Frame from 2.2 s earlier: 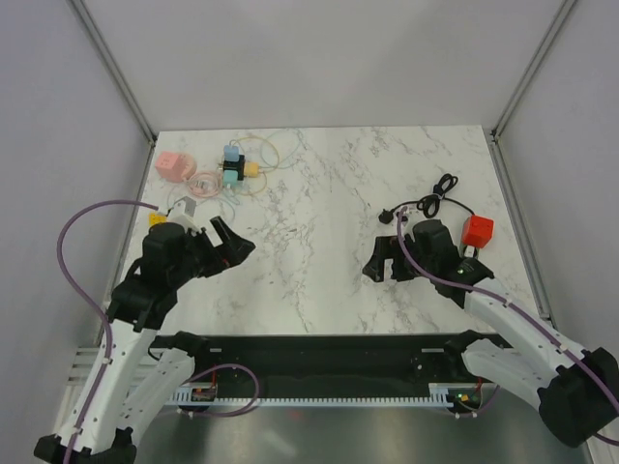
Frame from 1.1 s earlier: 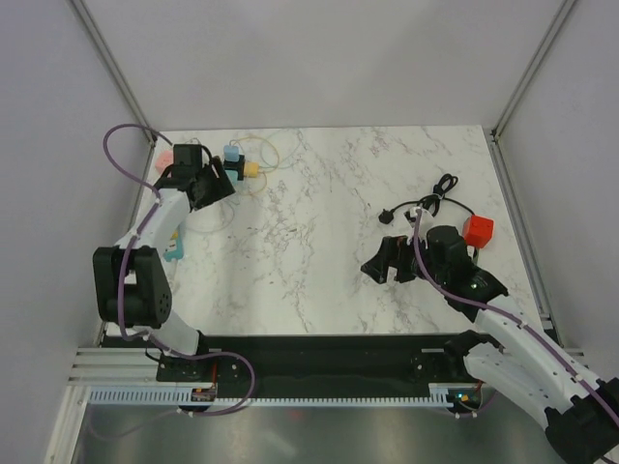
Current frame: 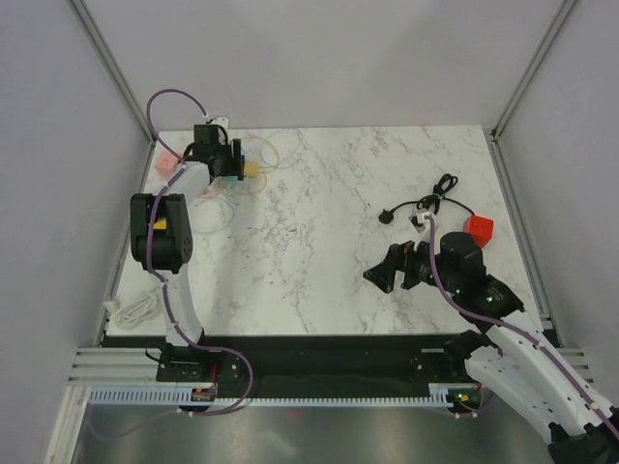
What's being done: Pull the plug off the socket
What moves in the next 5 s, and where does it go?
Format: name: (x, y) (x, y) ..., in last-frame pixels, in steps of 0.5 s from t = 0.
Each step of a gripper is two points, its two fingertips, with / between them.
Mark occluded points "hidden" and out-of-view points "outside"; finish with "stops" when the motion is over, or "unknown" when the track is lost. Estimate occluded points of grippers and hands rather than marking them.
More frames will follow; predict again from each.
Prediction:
black cube socket: (233, 167) (235, 167) (237, 166) (243, 171) (265, 211) (287, 259) (294, 285) stops
light blue charger plug: (231, 153) hidden hidden hidden hidden hidden hidden hidden hidden (289, 276) (289, 276)
yellow charger plug: (251, 169) (252, 169) (254, 168) (259, 173) (284, 215) (307, 261) (315, 286) (312, 291) stops
teal charger plug: (230, 179) (231, 179) (232, 179) (239, 184) (259, 226) (281, 274) (289, 301) stops
robot's left gripper: (218, 168)/(240, 168) (225, 167)/(247, 169) (227, 165)/(246, 166) (234, 171)/(252, 172) (256, 205)/(276, 207) (279, 264)/(299, 267) (283, 286)/(304, 287) (276, 291)/(302, 293) (270, 293)/(295, 293) (253, 300)/(268, 297) (243, 284)/(265, 271)
robot's right gripper: (364, 273)/(387, 263) (365, 274)/(387, 264) (365, 274)/(387, 264) (364, 273)/(387, 265) (362, 274)/(385, 267) (362, 276)/(386, 270) (363, 280)/(387, 276) (362, 279)/(385, 276) (361, 280)/(385, 276) (353, 285)/(373, 280) (306, 272)/(328, 252)

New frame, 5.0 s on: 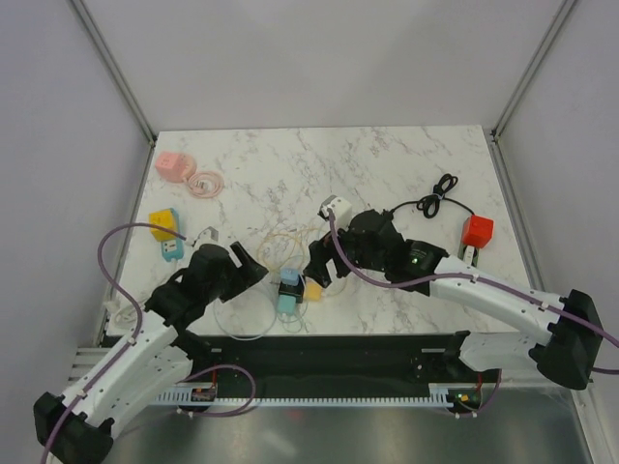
light blue charger plug: (289, 276) hidden hidden hidden hidden hidden hidden hidden hidden hidden (334, 159)
robot's left gripper: (245, 284)/(266, 270) (262, 294)/(276, 283) (264, 298)/(278, 288) (266, 302)/(279, 292) (267, 298)/(281, 288) (267, 299)/(280, 290) (269, 298)/(281, 289) (270, 296)/(281, 288) (270, 295)/(280, 288) (267, 296)/(280, 287) (236, 251)/(252, 245)
robot's right gripper: (305, 271)/(327, 250) (295, 277)/(315, 253) (283, 280)/(299, 257) (285, 280)/(297, 262) (283, 286)/(295, 268) (285, 286)/(295, 271) (287, 282)/(294, 271) (287, 282)/(294, 271) (287, 280)/(294, 270) (287, 258)/(296, 248) (325, 175)/(339, 168)

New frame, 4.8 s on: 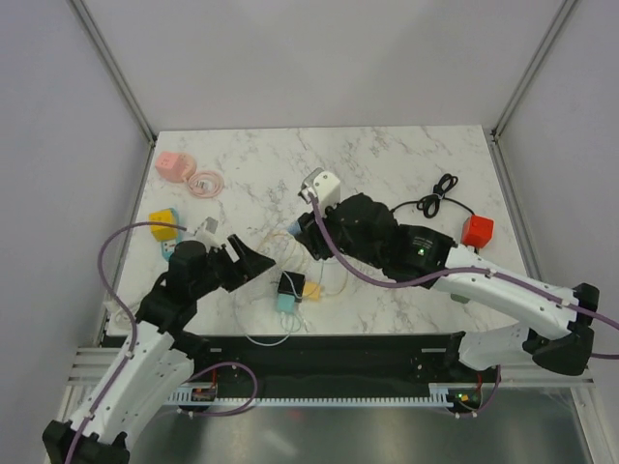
light blue charger plug: (296, 229) (381, 75) (425, 36) (427, 77) (445, 70) (450, 86) (449, 93) (449, 113) (429, 139) (426, 141) (425, 142)
robot's left gripper: (256, 271)/(273, 261) (228, 255)/(245, 250) (243, 268)/(263, 264) (294, 281)/(316, 284) (329, 287)/(341, 288) (314, 272)/(314, 272) (319, 182)/(319, 182) (285, 135)/(285, 135) (281, 145)/(282, 145) (266, 146)/(292, 143) (242, 112)/(274, 108)
robot's right gripper: (297, 234)/(308, 223) (368, 79)/(383, 78) (442, 29)/(451, 36) (422, 77)/(430, 84) (442, 69)/(450, 74) (445, 87)/(454, 92) (446, 90)/(455, 95) (444, 115)/(450, 123) (428, 136)/(434, 143) (422, 125)/(438, 143) (441, 131)/(463, 148)

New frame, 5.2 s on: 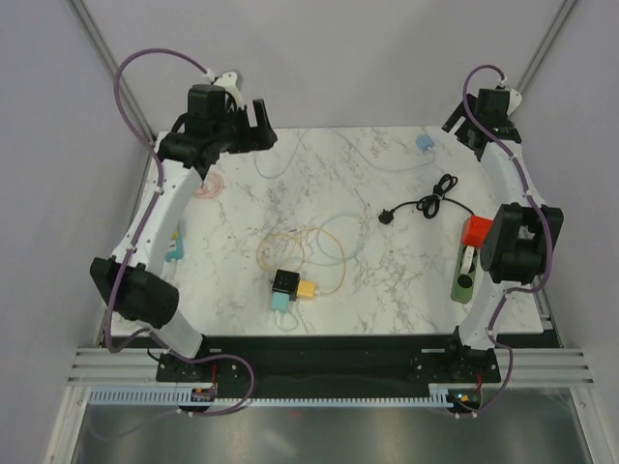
teal charger plug: (280, 302) (280, 302) (280, 302) (280, 302) (279, 302) (279, 303) (285, 306) (285, 309) (286, 309) (291, 311) (297, 309)
robot's left gripper: (246, 141)/(276, 138) (262, 255)/(289, 258) (271, 271)/(297, 278) (272, 270)/(298, 277) (277, 273)/(299, 279) (277, 274)/(297, 279) (282, 277)/(301, 280) (281, 281)/(301, 283) (281, 280)/(300, 282) (283, 282)/(302, 283) (285, 282)/(304, 283)
robot's right gripper: (450, 127)/(477, 145) (341, 226)/(369, 225) (314, 314)/(335, 309) (315, 317)/(329, 318) (316, 306)/(325, 308) (307, 303)/(315, 307) (304, 300)/(314, 305) (304, 297)/(310, 298) (305, 295)/(311, 295) (303, 291)/(310, 292) (308, 292)/(313, 292)

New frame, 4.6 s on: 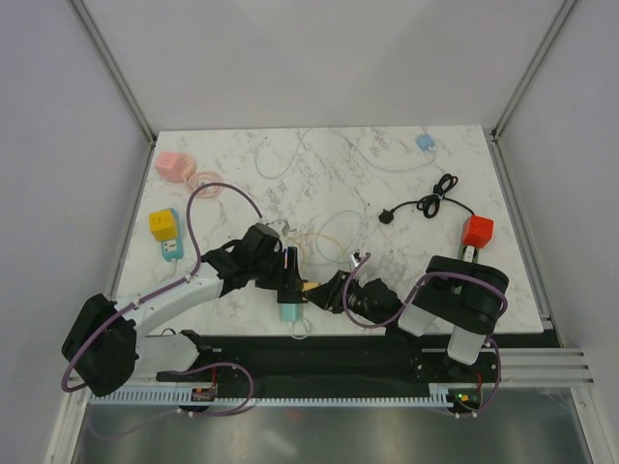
black cube socket: (291, 291) (299, 288) (288, 290) (281, 289) (276, 287) (275, 287) (273, 287) (276, 280) (285, 262) stops
yellow charger plug: (311, 290) (320, 286) (341, 268) (363, 229) (398, 168) (451, 71) hidden (432, 11) (355, 30) (368, 26) (379, 89)
teal charger plug: (291, 312) (299, 308) (285, 310) (277, 309) (274, 308) (272, 308) (272, 308) (275, 301) (282, 280) stops
robot's left gripper: (282, 283)/(301, 285) (289, 279)/(307, 281) (274, 281)/(294, 282) (271, 280)/(291, 282) (264, 279)/(285, 280) (263, 279)/(284, 280) (262, 280)/(283, 280) (264, 271)/(285, 270) (260, 250)/(287, 249) (255, 248)/(281, 247) (257, 250)/(282, 249)
robot's right gripper: (304, 293)/(309, 293) (313, 289)/(317, 290) (338, 272)/(343, 273) (346, 235)/(353, 234) (380, 178)/(391, 177) (432, 81)/(447, 81) outside outside (340, 36)/(353, 35) (358, 27)/(365, 30) (360, 118)/(365, 123)

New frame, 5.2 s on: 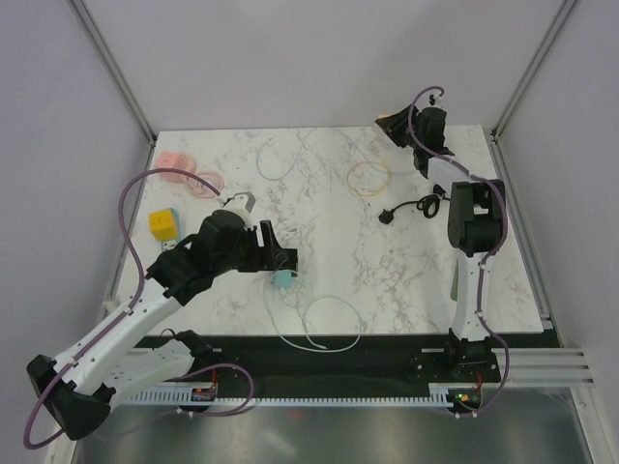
yellow charger plug: (384, 119) (388, 156) stops
robot's left gripper: (261, 255)/(285, 254) (265, 260)/(289, 260) (264, 266)/(288, 265) (261, 276)/(283, 274) (263, 288)/(273, 286) (261, 293)/(270, 291) (260, 297)/(269, 294) (260, 300)/(269, 297) stops
robot's right gripper: (378, 123)/(382, 128) (383, 154)/(388, 161) (390, 150)/(407, 167) (398, 149)/(426, 161) (298, 233)/(328, 227) (277, 267)/(307, 259) (275, 256)/(307, 254) (275, 262)/(304, 249) (278, 260)/(303, 241) (276, 245)/(307, 238) (276, 235)/(308, 240)

